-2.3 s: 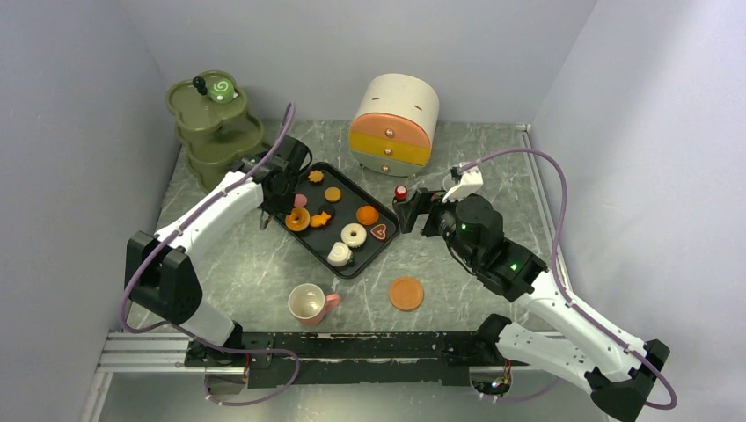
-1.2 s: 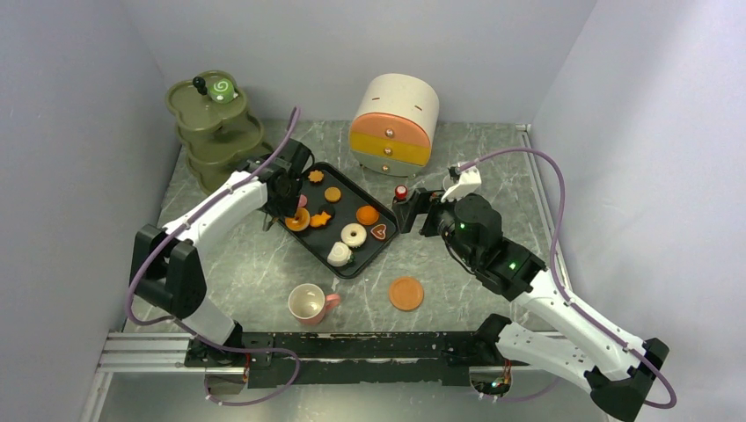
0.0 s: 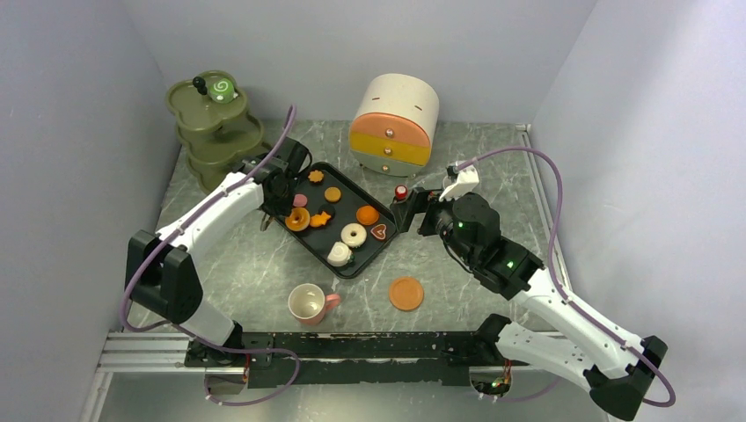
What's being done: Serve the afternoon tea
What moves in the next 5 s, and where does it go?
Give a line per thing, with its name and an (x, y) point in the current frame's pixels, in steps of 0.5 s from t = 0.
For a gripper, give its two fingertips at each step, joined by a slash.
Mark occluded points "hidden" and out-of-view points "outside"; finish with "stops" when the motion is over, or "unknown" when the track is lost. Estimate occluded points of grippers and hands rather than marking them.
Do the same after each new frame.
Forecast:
metal tongs: (277, 204) (274, 194) (270, 184) (245, 157) (218, 130) (189, 119) (183, 118) (187, 124) stops
robot's left gripper: (269, 210)/(281, 213) (269, 202)/(281, 205) (265, 184)/(277, 186) (249, 147)/(262, 148) (211, 120)/(226, 119) (168, 109)/(184, 105) (159, 110)/(174, 105) (176, 135)/(196, 128) (180, 134)/(200, 128) (184, 138)/(206, 133) (189, 139)/(207, 134)

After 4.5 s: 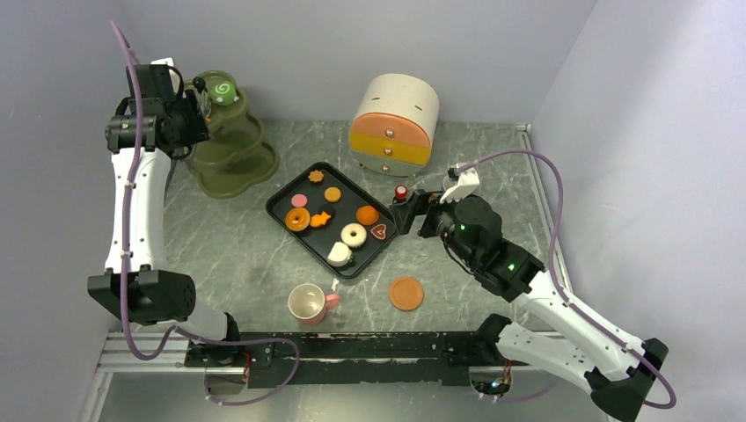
metal tongs: (192, 122) (190, 120) (185, 113) (180, 93) (186, 88) (196, 88) (195, 89) (187, 92) (188, 94) (191, 94) (205, 94)
small cake slice: (204, 111) (202, 107) (194, 98) (186, 70) (191, 64) (200, 64) (199, 68) (191, 75) (195, 79) (204, 81) hidden
robot's left gripper: (184, 138)/(205, 133) (189, 139)/(207, 134) (177, 128)/(191, 124) (175, 100)/(187, 96) (191, 93)/(203, 88) (195, 95)/(208, 91) (196, 96)/(209, 91) (179, 104)/(193, 99) (185, 108)/(201, 102) (184, 107)/(202, 100) (166, 86)/(186, 80)

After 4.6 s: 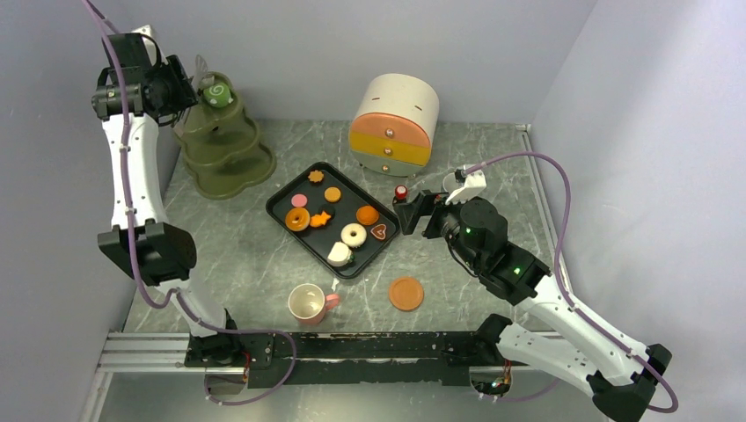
metal tongs: (191, 93) (211, 94) (230, 95) (255, 147) (274, 192) (288, 219) (291, 222) (293, 224) (297, 228) (300, 221) (299, 210)
robot's left gripper: (181, 104)/(200, 97) (166, 88)/(186, 81) (212, 102)/(232, 101) (244, 147)/(262, 149) (274, 202)/(290, 206) (282, 225)/(297, 230) (279, 237)/(293, 242) (280, 234)/(294, 239) (285, 234)/(296, 239) (289, 224)/(299, 229) (286, 216)/(301, 222)

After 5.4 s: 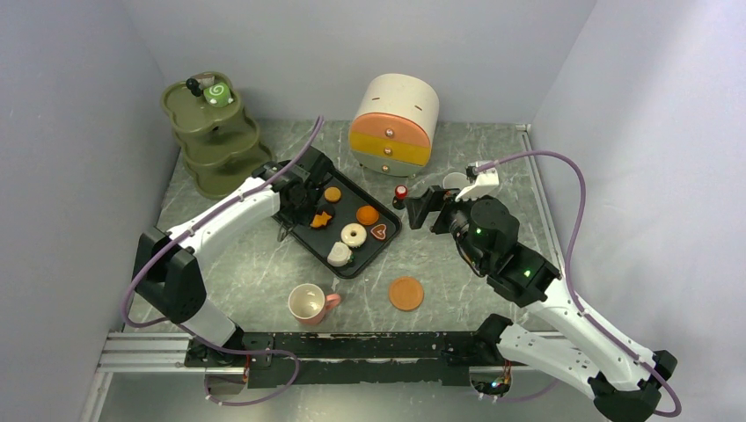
metal tongs: (298, 211) (298, 210) (298, 211) (298, 209) (296, 205) (285, 194) (252, 159) (211, 125) (180, 117) stops
robot's left gripper: (286, 217)/(303, 223) (285, 219)/(303, 225) (284, 217)/(303, 223) (286, 219)/(300, 224) (285, 217)/(298, 221) (279, 197)/(292, 201) (247, 147)/(263, 149) (200, 127)/(216, 126) (168, 119)/(184, 115) (169, 121)/(184, 117) (173, 122)/(188, 118)

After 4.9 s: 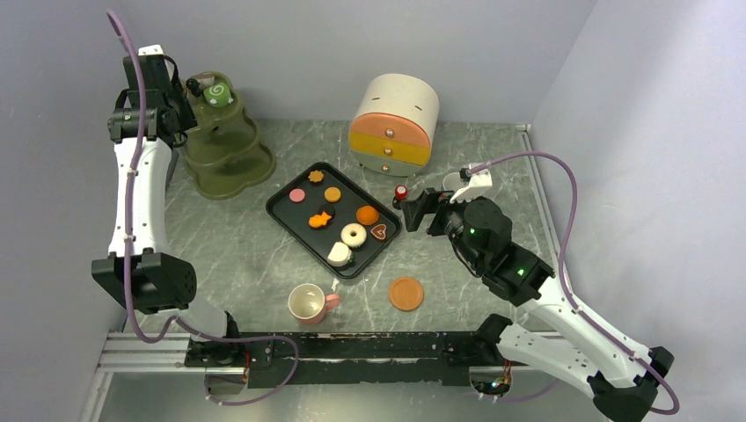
metal tongs: (175, 113) (178, 112) (177, 108) (178, 107) (175, 101) (172, 90) (237, 105) (281, 149) (288, 182) (292, 195) (295, 200)
robot's left gripper: (173, 122)/(188, 118) (176, 125)/(193, 120) (171, 118)/(192, 112) (171, 116)/(193, 111) (168, 108)/(187, 102) (169, 99)/(187, 94) (227, 113)/(243, 112) (279, 149)/(294, 151) (284, 190)/(299, 194) (280, 209)/(294, 214) (283, 208)/(298, 213)

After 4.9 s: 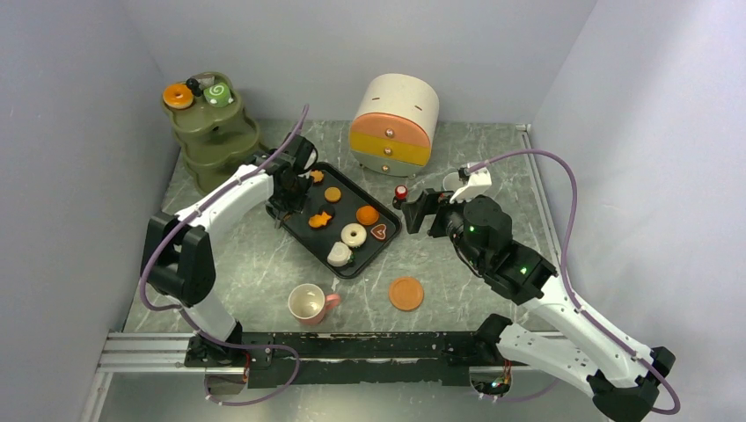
metal tongs: (295, 199) (297, 203) (297, 202) (292, 204) (290, 202) (288, 195) (277, 166) (238, 131) (211, 130) (201, 136) (196, 138)
pink round cookie: hidden hidden hidden hidden (302, 196) (301, 187) (291, 147) (249, 104) hidden hidden hidden
robot's left gripper: (282, 209)/(297, 214) (287, 211)/(301, 216) (288, 211)/(303, 216) (285, 212)/(299, 216) (285, 212)/(297, 215) (285, 206)/(295, 209) (275, 170)/(287, 173) (233, 133)/(247, 133) (205, 131)/(220, 129) (194, 141)/(209, 139) (186, 141)/(207, 137)

